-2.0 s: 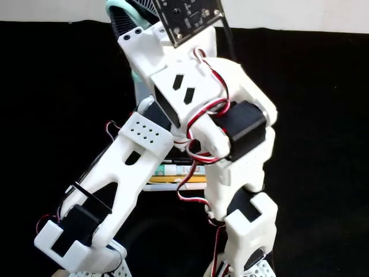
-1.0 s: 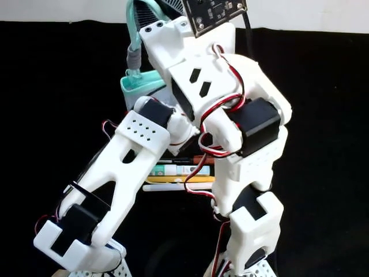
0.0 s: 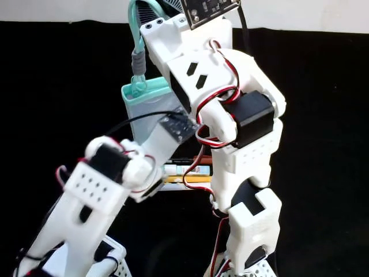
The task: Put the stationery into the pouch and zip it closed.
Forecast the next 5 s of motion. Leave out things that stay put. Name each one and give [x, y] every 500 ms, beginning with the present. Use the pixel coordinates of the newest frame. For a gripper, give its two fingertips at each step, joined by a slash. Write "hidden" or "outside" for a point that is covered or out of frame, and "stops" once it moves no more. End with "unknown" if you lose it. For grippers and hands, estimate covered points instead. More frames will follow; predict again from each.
left gripper: [153, 161]/[133, 145] [118, 155]/[94, 148] [99, 104]/[79, 102] [125, 83]/[106, 84] [131, 79]/[113, 81] [137, 76]/[119, 79] [137, 78]/[119, 80] [125, 79]/[108, 82] [129, 81]/[111, 83] [131, 87]/[116, 89] [129, 91]/[117, 92]
right gripper: [138, 1]/[146, 0] [138, 1]/[146, 0] [138, 0]/[146, 0] [138, 0]/[146, 0] [138, 0]/[146, 0] [138, 0]/[146, 0] [147, 0]/[156, 0] [150, 0]/[159, 0] [150, 0]/[159, 0] [150, 0]/[159, 0] [155, 0]/[163, 0]

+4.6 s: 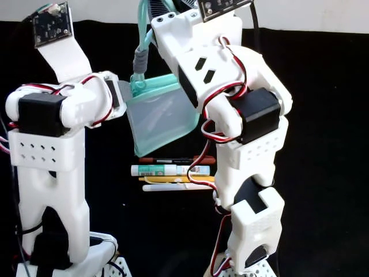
mint green mesh zipper pouch: [161, 113] [161, 115] [161, 117] [161, 116] [158, 104] [151, 97] [147, 97] stops
left gripper: [131, 88]/[116, 90] [128, 92]/[117, 92] [126, 95]/[118, 95] [123, 97]/[118, 96] [120, 92]/[116, 90] [115, 88]/[110, 87] stops
right gripper: [150, 0]/[159, 0] [156, 0]/[164, 0] [161, 0]/[169, 0] [172, 0]/[180, 0] [203, 2]/[210, 0] [225, 12]/[232, 8] [245, 22]/[252, 19] [260, 25]/[266, 22] [269, 25]/[275, 23] [267, 37]/[273, 35] [247, 67]/[253, 64]

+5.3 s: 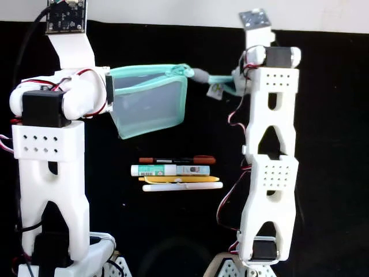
mint green mesh zipper pouch: [148, 100] [147, 102] [145, 100] [147, 102] [149, 103] [154, 101] stops
left gripper: [114, 89]/[110, 88] [113, 89]/[108, 88] [109, 89]/[104, 88] [112, 89]/[107, 88] [115, 89]/[110, 88] [122, 88]/[117, 87] [126, 88]/[121, 87] [125, 89]/[120, 88] [124, 90]/[120, 89] [123, 94]/[118, 93] [122, 95]/[118, 93]
right gripper: [236, 85]/[241, 81] [232, 98]/[237, 94] [235, 86]/[240, 81] [222, 101]/[228, 95] [213, 111]/[223, 103] [217, 101]/[231, 93] [221, 105]/[237, 96] [223, 129]/[239, 117] [222, 157]/[236, 142] [203, 182]/[212, 164] [186, 193]/[191, 174]

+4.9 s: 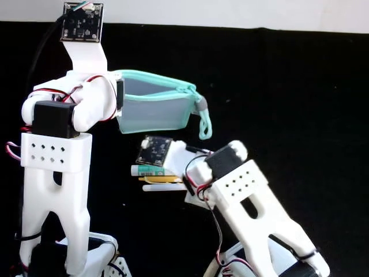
yellow pen: [179, 179] [179, 179] [179, 179] [179, 179] [176, 185] [175, 184] [175, 166] [173, 153] [173, 140] [174, 126] [178, 113]
white pen: [183, 186] [183, 186] [183, 186] [183, 186] [182, 187] [181, 183] [184, 171] [183, 163] [181, 154] [190, 173] [204, 211]
right gripper: [188, 192]/[193, 173] [179, 199]/[182, 179] [175, 198]/[176, 178] [171, 193]/[172, 175] [170, 190]/[171, 179] [169, 185]/[172, 177] [171, 168]/[176, 161] [172, 157]/[178, 152] [171, 146]/[179, 142] [171, 132]/[180, 129] [174, 118]/[183, 114]

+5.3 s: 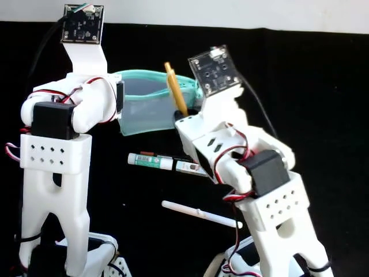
yellow pen: [182, 106] [172, 66] [149, 33] [136, 18] [130, 30] [126, 40] [129, 37] [133, 35] [134, 35] stops
right gripper: [177, 112]/[187, 109] [166, 73]/[177, 68] [140, 36]/[152, 31] [126, 18]/[139, 14] [123, 33]/[134, 28] [121, 44]/[131, 39] [123, 41]/[134, 36] [125, 38]/[137, 33] [125, 36]/[137, 31] [124, 34]/[136, 28] [123, 33]/[135, 26]

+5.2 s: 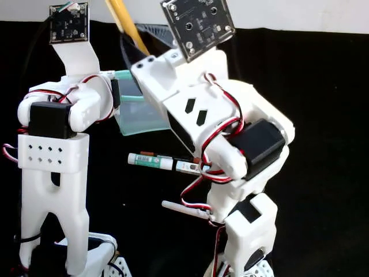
yellow pen: [136, 37] [170, 54] [179, 87] [168, 77] [154, 42] [139, 15] [149, 23] [152, 27] [146, 11] [143, 19] [143, 9]
right gripper: [122, 32]/[135, 25] [162, 57]/[176, 50] [175, 96]/[188, 90] [162, 83]/[174, 77] [144, 42]/[157, 35] [125, 10]/[138, 3] [136, 18]/[150, 11] [138, 18]/[151, 12] [133, 6]/[148, 5] [137, 28]/[150, 24] [138, 28]/[151, 25]

